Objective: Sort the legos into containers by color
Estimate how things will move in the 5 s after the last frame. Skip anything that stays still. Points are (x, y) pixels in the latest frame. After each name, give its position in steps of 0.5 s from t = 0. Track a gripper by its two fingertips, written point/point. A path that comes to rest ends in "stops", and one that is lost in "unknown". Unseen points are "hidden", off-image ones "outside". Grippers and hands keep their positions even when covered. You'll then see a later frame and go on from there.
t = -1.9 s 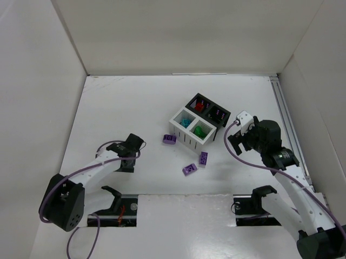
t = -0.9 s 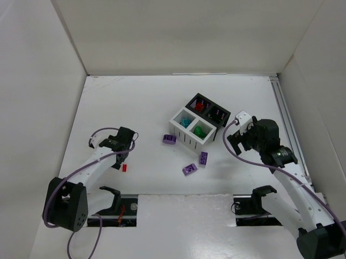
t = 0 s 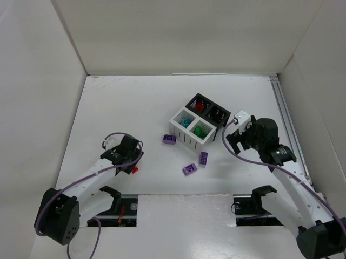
small red brick: (135, 170) (142, 178) (146, 183) (147, 186) (149, 188) (151, 191) (154, 193) (160, 192) hidden hidden hidden
robot's left gripper: (133, 166)/(140, 156) (144, 171)/(152, 162) (144, 182)/(155, 172) (141, 182)/(154, 172) (146, 182)/(156, 172) (149, 190)/(161, 180) (146, 192)/(159, 182) (156, 193)/(163, 187) (166, 189)/(169, 186) (180, 124)/(183, 121) (199, 98)/(202, 97)

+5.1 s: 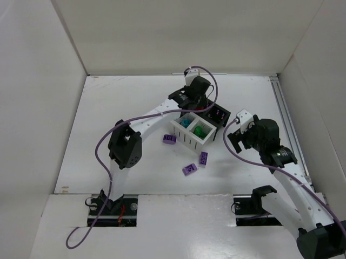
robot's left gripper: (198, 101)/(203, 100) (185, 106)/(204, 104) (165, 139)/(184, 134) (163, 150)/(181, 145) (158, 154)/(175, 147) (156, 156)/(173, 149) (155, 150)/(172, 142) (157, 146)/(175, 141) (158, 145)/(175, 144) (163, 138)/(178, 139) (164, 140)/(175, 140)
robot's right gripper: (231, 140)/(247, 128) (227, 144)/(241, 131) (206, 162)/(219, 150) (198, 162)/(213, 154) (202, 161)/(210, 159) (217, 155)/(224, 153) (221, 119)/(229, 116) (220, 114)/(226, 109) (214, 120)/(226, 109) (220, 122)/(233, 111) (226, 121)/(240, 110)

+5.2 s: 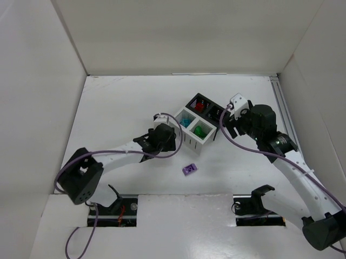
light purple brick: (190, 169) (190, 169) (190, 169) (190, 169) (190, 169) hidden hidden hidden hidden hidden (216, 117)
robot's left gripper: (161, 144)/(173, 144) (188, 114)/(198, 115) (208, 105)/(220, 108) (193, 111)/(212, 116) (150, 136)/(169, 134) (138, 145)/(157, 138) (135, 144)/(154, 137) (136, 144)/(154, 136) (135, 144)/(154, 137) (138, 146)/(157, 138) (141, 137)/(160, 129)
robot's right gripper: (227, 124)/(241, 113) (240, 135)/(259, 126) (244, 138)/(264, 131) (224, 149)/(237, 133) (195, 182)/(193, 161) (184, 176)/(180, 157) (189, 180)/(186, 162) (190, 172)/(189, 163) (182, 157)/(181, 150) (216, 106)/(219, 100) (214, 112)/(221, 100)

